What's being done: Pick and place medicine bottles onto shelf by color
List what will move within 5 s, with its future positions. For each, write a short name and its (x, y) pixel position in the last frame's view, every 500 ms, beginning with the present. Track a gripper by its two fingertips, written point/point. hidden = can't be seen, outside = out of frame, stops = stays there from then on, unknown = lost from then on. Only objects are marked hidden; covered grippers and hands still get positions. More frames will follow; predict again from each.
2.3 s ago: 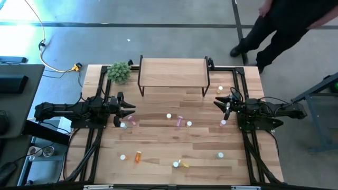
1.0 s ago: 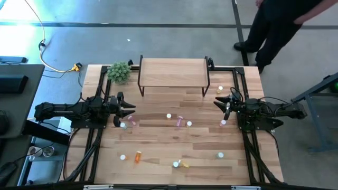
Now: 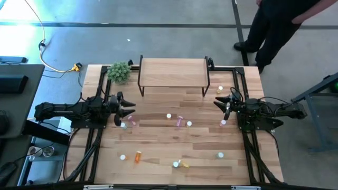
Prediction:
robot's left gripper: (136, 106)/(136, 111) (134, 101)/(133, 107) (132, 102)/(132, 108) (128, 113)/(127, 119) (123, 118)/(123, 123) (122, 121)/(122, 127) (122, 122)/(122, 128) (123, 122)/(123, 128) (123, 122)/(124, 127) (123, 122)/(123, 126) (127, 118)/(128, 122)

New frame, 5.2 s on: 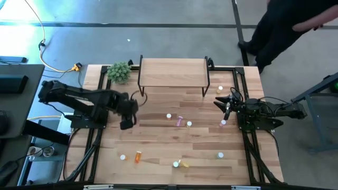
robot's left gripper: (133, 110)/(133, 114) (132, 65)/(134, 69) (134, 45)/(137, 49) (145, 52)/(147, 55) (147, 59)/(149, 62) (146, 59)/(149, 62) (146, 63)/(148, 66) (146, 63)/(149, 66) (146, 61)/(150, 66) (145, 57)/(148, 62) (149, 62)/(152, 68)

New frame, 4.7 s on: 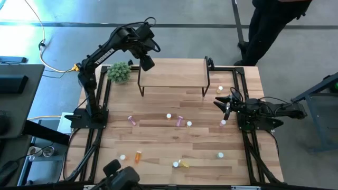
robot's left gripper: (145, 58)/(148, 63) (152, 67)/(154, 72) (155, 81)/(156, 87) (145, 99)/(146, 105) (142, 108)/(143, 113) (146, 111)/(148, 116) (147, 107)/(149, 112) stops
robot's right gripper: (213, 102)/(215, 98) (213, 102)/(215, 98) (213, 102)/(215, 98) (213, 102)/(215, 98) (213, 102)/(215, 98) (214, 101)/(215, 97) (215, 98)/(217, 92) (216, 97)/(217, 92) (211, 100)/(213, 94) (203, 113)/(204, 106) (195, 119)/(194, 112)

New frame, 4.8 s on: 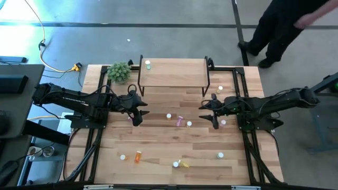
yellow medicine bottle: (189, 125) (189, 125) (189, 125) (189, 123) (189, 121) (189, 118) (188, 99) (193, 76) (199, 64) stops
robot's right gripper: (198, 117)/(197, 110) (192, 123)/(191, 116) (189, 127)/(188, 120) (188, 128)/(187, 122) (188, 127)/(188, 123) (187, 120)/(187, 117) (186, 97)/(187, 94) (191, 74)/(193, 71) (201, 59)/(203, 57) (199, 63)/(201, 61) (196, 66)/(198, 64)

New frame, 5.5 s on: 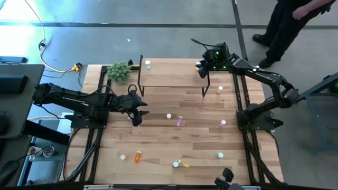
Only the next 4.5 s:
robot's left gripper: (147, 106)/(149, 112) (147, 106)/(149, 112) (147, 106)/(149, 112) (147, 110)/(148, 116) (141, 124)/(142, 130) (128, 141)/(128, 147) (121, 149)/(120, 155) (118, 152)/(117, 159) (118, 158)/(118, 164) (121, 158)/(122, 163)
robot's right gripper: (196, 66)/(198, 63) (196, 66)/(198, 63) (196, 64)/(199, 61) (198, 62)/(201, 58) (193, 76)/(195, 71) (191, 80)/(193, 75) stops

